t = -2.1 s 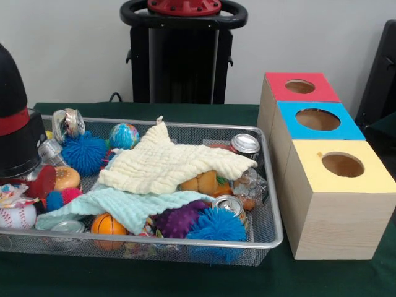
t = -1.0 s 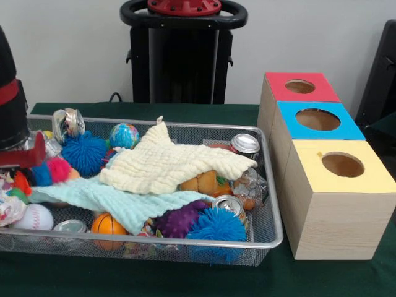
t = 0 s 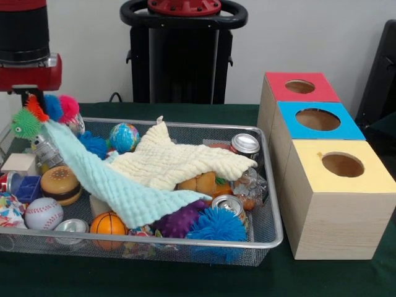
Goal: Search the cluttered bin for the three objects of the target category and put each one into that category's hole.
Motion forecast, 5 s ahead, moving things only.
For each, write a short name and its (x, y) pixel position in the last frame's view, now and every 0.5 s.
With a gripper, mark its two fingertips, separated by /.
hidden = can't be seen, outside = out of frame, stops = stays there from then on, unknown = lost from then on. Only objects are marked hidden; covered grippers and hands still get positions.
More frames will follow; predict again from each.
multicolored spiky caterpillar toy: (43, 114) (65, 124) (77, 126) (76, 125) (82, 150) (87, 168) (88, 169) (88, 170) (89, 170) (90, 173) (93, 174)
light blue cloth: (118, 187) (126, 192) (129, 192) (128, 189) (131, 196) (134, 200) stops
toy hamburger: (61, 186) (61, 186) (61, 186) (61, 186) (61, 186) (61, 186) (60, 187) (59, 189) (59, 190) (58, 194) (60, 196)
silver toy robot: (47, 152) (47, 152) (47, 152) (47, 152) (47, 152) (47, 152) (48, 152) (49, 154) (52, 158) stops
gripper: (31, 128)/(31, 128) (56, 139)/(56, 139) (69, 140)/(69, 140) (67, 137)/(67, 137) (78, 136)/(54, 137) (79, 137)/(55, 138) (73, 144)/(50, 145) (67, 161)/(44, 162) (75, 180)/(53, 182) (73, 190)/(51, 192) (74, 191)/(52, 192)

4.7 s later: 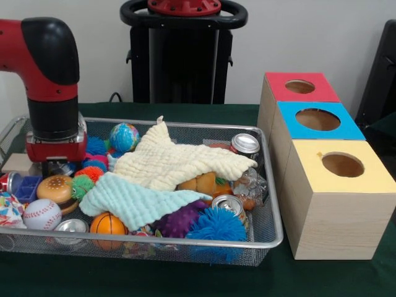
multicolored spiky caterpillar toy: (91, 174) (94, 174) (101, 174) (106, 172) (108, 171) (107, 170) (105, 171) stops
toy hamburger: (58, 195) (62, 197) (70, 197) stops
gripper: (74, 191)/(52, 193) (77, 191)/(54, 191) (92, 192)/(69, 192) (95, 187)/(73, 186) (98, 186)/(76, 185) (97, 184)/(75, 183) (94, 158)/(72, 157) (108, 145)/(85, 144) (154, 145)/(132, 145) (182, 145)/(160, 145) (191, 136)/(170, 136)

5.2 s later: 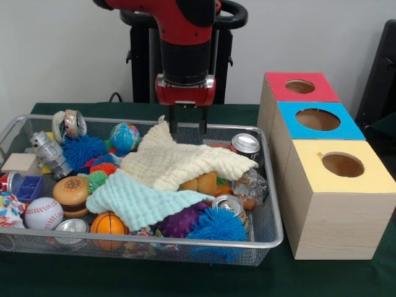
multicolored spiky caterpillar toy: (103, 170) (103, 170) (103, 170) (103, 170) (102, 170) (100, 170) (92, 171) (91, 172) (88, 173) (84, 173) (82, 174)
light blue cloth: (139, 200) (139, 200) (139, 200) (139, 200) (138, 200) (136, 200) (132, 201) (131, 201) (127, 202) (122, 202) (119, 202)
pale yellow cloth: (178, 161) (178, 161) (178, 161) (179, 162) (180, 163) (176, 163) (166, 164) (164, 165) (160, 167) (155, 170) (152, 169)
white toy baseball: (44, 214) (44, 214) (44, 214) (44, 214) (44, 214) (43, 214) (40, 215) (39, 216) (38, 217) (35, 217) (34, 217)
toy hamburger: (73, 196) (73, 196) (73, 196) (73, 196) (72, 196) (71, 196) (64, 197) (63, 197) (60, 197) (56, 197) (56, 197)
tan toy bread: (199, 183) (199, 183) (199, 183) (199, 183) (199, 184) (196, 183) (189, 183) (187, 183) (184, 184) (179, 184) (176, 185)
crushed clear plastic bottle: (249, 186) (249, 186) (249, 186) (249, 186) (250, 189) (247, 187) (241, 184) (239, 183) (235, 181) (226, 180) (223, 179)
gripper: (195, 134)/(174, 134) (222, 132)/(200, 132) (220, 143)/(199, 142) (224, 161)/(203, 160) (226, 166)/(206, 164) (220, 169)/(199, 167) (203, 180)/(183, 178) (202, 180)/(182, 179) (195, 180)/(176, 180) (184, 181)/(165, 182) (179, 179)/(160, 180)

